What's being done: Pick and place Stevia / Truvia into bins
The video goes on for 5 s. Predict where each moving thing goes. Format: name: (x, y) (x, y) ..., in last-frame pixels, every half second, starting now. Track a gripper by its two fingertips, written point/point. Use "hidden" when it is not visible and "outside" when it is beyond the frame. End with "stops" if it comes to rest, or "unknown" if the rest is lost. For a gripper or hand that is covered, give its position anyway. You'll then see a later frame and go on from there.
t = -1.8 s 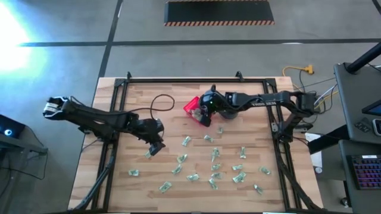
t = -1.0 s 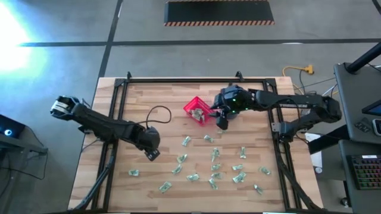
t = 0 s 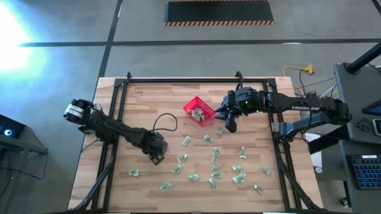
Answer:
green sweetener packet: hidden hidden hidden hidden (196, 107) (201, 109) stops
robot's left gripper: (152, 151)/(155, 154) (155, 153)/(155, 154) (178, 140)/(178, 140) (191, 113)/(191, 113) (197, 107)/(197, 107) (201, 104)/(204, 107) (191, 105)/(193, 109) (181, 104)/(183, 108) stops
robot's right gripper: (215, 117)/(215, 112) (215, 118)/(215, 113) (222, 131)/(222, 127) (232, 149)/(232, 145) (237, 156)/(238, 153) (244, 163)/(245, 161) (245, 157)/(248, 155) (241, 151)/(248, 150) (241, 153)/(248, 152) (242, 153)/(245, 152) (232, 150)/(232, 150)

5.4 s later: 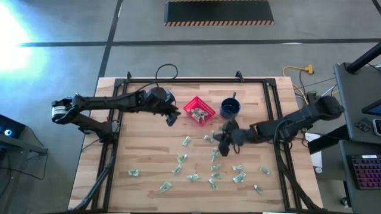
green sweetener packet: (212, 136) (213, 111) (204, 109) (196, 110) stops
robot's left gripper: (178, 109)/(180, 113) (178, 118)/(180, 121) (176, 129)/(179, 133) (175, 139)/(177, 143) (173, 149)/(174, 153) (146, 169)/(147, 174) (137, 168)/(138, 174) (135, 169)/(136, 174) (137, 171)/(138, 176) (135, 170)/(136, 173) (136, 171)/(136, 171)
robot's right gripper: (214, 137)/(214, 137) (213, 113)/(213, 113) (205, 110)/(205, 110) (200, 108)/(200, 108) (197, 107)/(200, 104) (199, 123)/(199, 119) (199, 139)/(198, 135) (200, 142)/(199, 138) stops

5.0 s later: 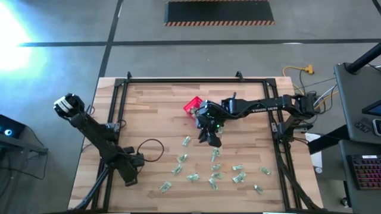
robot's left gripper: (136, 171)/(136, 171) (137, 171)/(137, 174) (136, 174)/(136, 180) (134, 176)/(133, 182) (128, 175)/(127, 182) (125, 171)/(125, 178) (127, 172)/(127, 178) (131, 171)/(134, 177) (140, 171)/(142, 176) (140, 170)/(141, 175) (141, 167)/(142, 173)

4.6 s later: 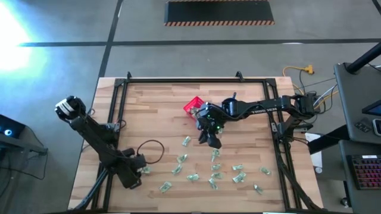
green sweetener packet: (145, 170) (145, 169) (145, 169) (149, 163) (153, 157) (168, 142) (186, 125) (199, 111) stops
robot's left gripper: (140, 169)/(141, 175) (142, 167)/(143, 173) (142, 166)/(142, 172) (142, 168)/(142, 169) (153, 162)/(153, 162) (166, 135)/(166, 135) (187, 113)/(187, 114) (197, 110)/(197, 110) (199, 104)/(200, 108) (190, 106)/(192, 112) (180, 103)/(182, 109)
robot's right gripper: (200, 143)/(199, 141) (200, 143)/(199, 141) (200, 144)/(200, 142) (201, 144)/(200, 142) (201, 144)/(200, 142) (204, 142)/(204, 140) (212, 137)/(211, 135) (224, 138)/(224, 136) (231, 142)/(232, 140) (244, 152)/(245, 150) (262, 169)/(263, 167)

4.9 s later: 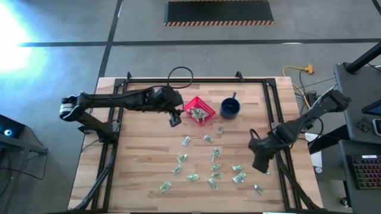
green sweetener packet: (266, 171) hidden hidden hidden hidden hidden hidden (217, 124) (212, 120) (206, 116) (200, 112)
robot's left gripper: (181, 103)/(184, 109) (179, 103)/(182, 109) (180, 102)/(182, 109) (180, 102)/(182, 109) (180, 102)/(182, 109) (179, 103)/(182, 110) (175, 106)/(177, 113) (171, 110)/(173, 116) (164, 117)/(167, 122) (166, 121)/(168, 125) (170, 123)/(172, 128)
robot's right gripper: (259, 165)/(259, 164) (263, 171)/(265, 168) (261, 174)/(264, 168) (264, 176)/(267, 170) (265, 175)/(265, 174) (252, 172)/(252, 172) (232, 148)/(232, 148) (218, 124)/(218, 124) (205, 111)/(205, 111) (204, 109)/(204, 109) (202, 110)/(204, 106)

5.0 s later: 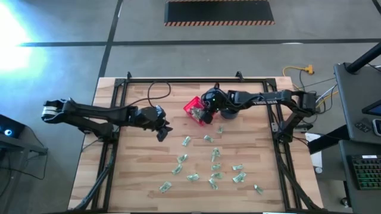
green sweetener packet: (182, 158) (182, 158) (182, 158) (182, 158) (182, 158) (182, 158) (183, 158) (185, 156) (190, 144) (195, 116) (195, 108)
robot's left gripper: (170, 123)/(172, 128) (171, 134)/(172, 139) (171, 141)/(172, 146) (172, 148)/(173, 153) (178, 153)/(178, 159) (180, 154)/(181, 160) (180, 154)/(181, 160) (181, 156)/(181, 156) (188, 143)/(188, 143) (192, 110)/(192, 110) (191, 103)/(191, 103)
robot's right gripper: (202, 110)/(204, 106) (200, 118)/(201, 114) (216, 141)/(215, 138) (229, 155)/(229, 152) (244, 155)/(244, 153) (248, 153)/(248, 151) (248, 152)/(249, 151) (248, 152)/(248, 150) (247, 151)/(247, 149) (244, 148)/(245, 147) (243, 148)/(243, 146)

